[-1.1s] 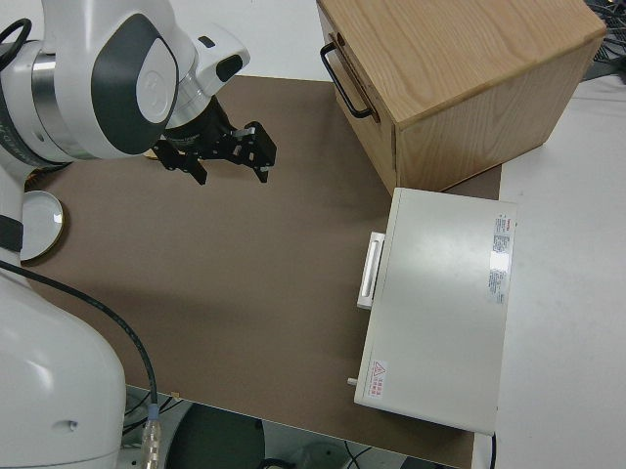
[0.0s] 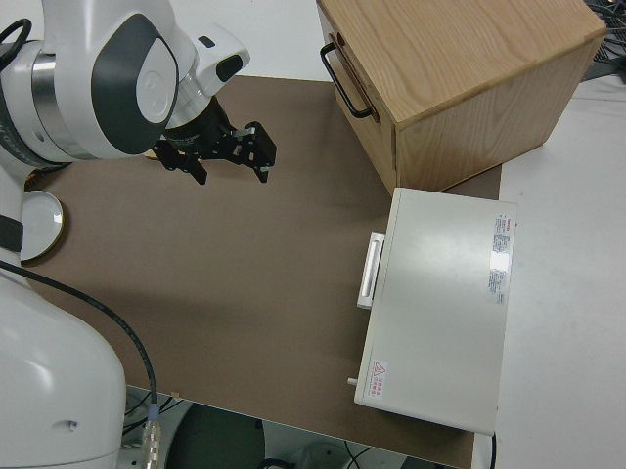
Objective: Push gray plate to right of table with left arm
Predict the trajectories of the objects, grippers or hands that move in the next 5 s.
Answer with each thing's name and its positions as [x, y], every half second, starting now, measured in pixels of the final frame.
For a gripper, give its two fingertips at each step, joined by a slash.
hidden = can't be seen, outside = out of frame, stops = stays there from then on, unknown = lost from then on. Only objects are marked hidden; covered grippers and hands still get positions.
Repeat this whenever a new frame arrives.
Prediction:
gray plate: [28, 226] [28, 226] [28, 226] [29, 226] [31, 223] [33, 221] [36, 219] [41, 219] [70, 230] [101, 241] [135, 251]
left gripper: outside outside outside outside outside outside [4, 220]/[7, 215] [9, 220]/[12, 215] [38, 231]/[41, 226] [69, 242]/[72, 237] [101, 255]/[104, 250]

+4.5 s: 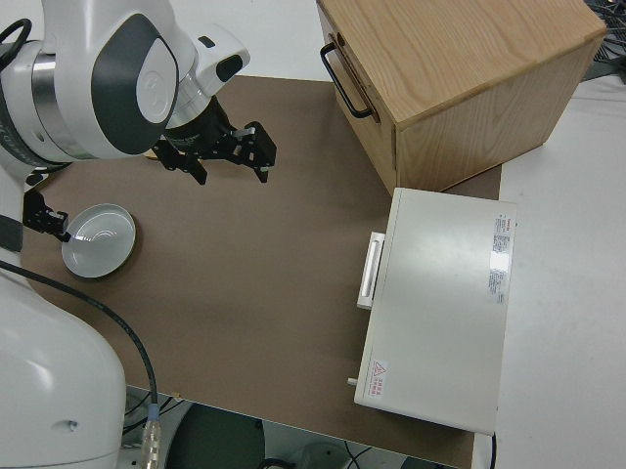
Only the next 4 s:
gray plate: [99, 240] [133, 251] [167, 261] [199, 271] [208, 273] [216, 274] [221, 276] stops
left gripper: [66, 241]/[69, 236] [98, 254]/[101, 249] [130, 267]/[133, 262] [160, 279]/[163, 273] [158, 269]/[161, 263] [155, 259]/[158, 253] [126, 238]/[129, 232] [79, 212]/[82, 206] outside

